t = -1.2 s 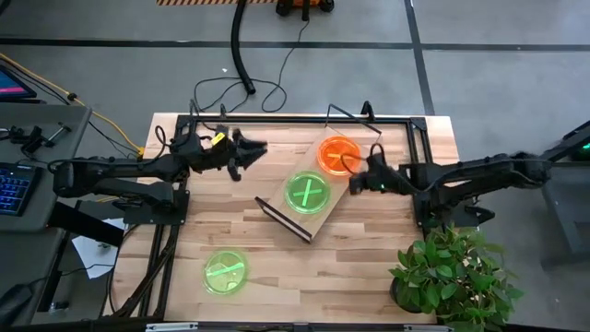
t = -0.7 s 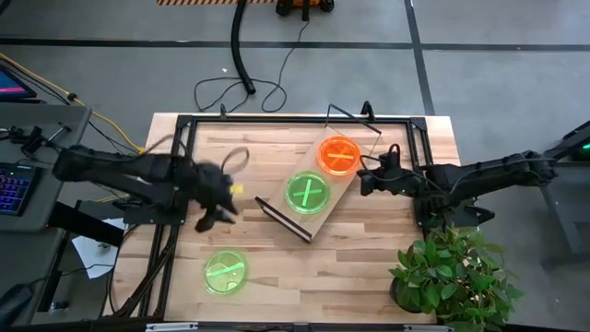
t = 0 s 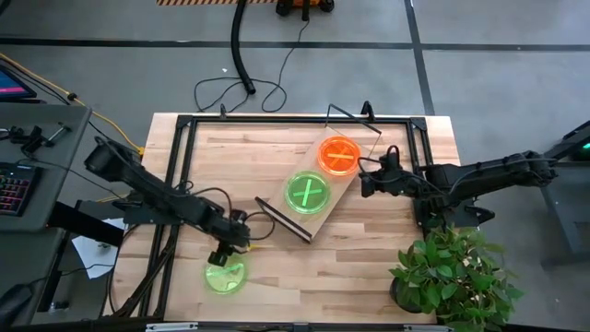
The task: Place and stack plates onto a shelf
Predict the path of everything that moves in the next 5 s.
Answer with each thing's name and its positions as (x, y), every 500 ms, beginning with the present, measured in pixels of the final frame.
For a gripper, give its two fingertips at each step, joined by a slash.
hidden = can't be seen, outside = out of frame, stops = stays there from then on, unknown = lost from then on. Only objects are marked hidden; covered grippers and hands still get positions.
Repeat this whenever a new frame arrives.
translucent light green plate: (225, 272) (225, 272) (228, 273) (255, 240) (283, 208) (305, 182) (307, 186) (308, 190) stops
robot's left gripper: (242, 243)/(238, 252) (238, 251)/(234, 260) (234, 252)/(234, 252) (225, 238)/(225, 238) (270, 152)/(270, 152) (296, 163)/(296, 163) (301, 170)/(301, 170) (300, 166)/(304, 173) (279, 144)/(280, 151) (244, 149)/(244, 153) (234, 170)/(234, 170)
robot's right gripper: (360, 175)/(361, 175) (361, 176)/(362, 176) (362, 176)/(363, 175) (362, 177)/(363, 176) (361, 178)/(362, 178) (362, 175)/(363, 174) (363, 173)/(364, 173) (362, 173)/(363, 173) (357, 168)/(358, 168) (354, 161)/(355, 160) (357, 158)/(358, 157)

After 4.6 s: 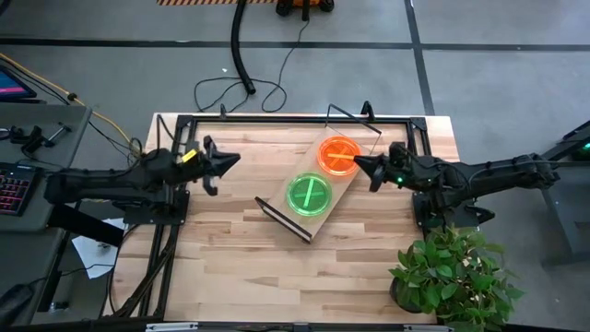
robot's left gripper: (240, 155)/(240, 156) (234, 172)/(234, 172) (232, 175)/(232, 175) (234, 177)/(234, 177) (234, 177)/(234, 177) (235, 178)/(235, 178) (235, 178)/(235, 178) (235, 178)/(235, 178) (232, 186)/(232, 186) stops
robot's right gripper: (355, 159)/(355, 159) (358, 158)/(358, 157) (363, 165)/(363, 165) (368, 175)/(369, 174) (364, 188)/(364, 187) stops

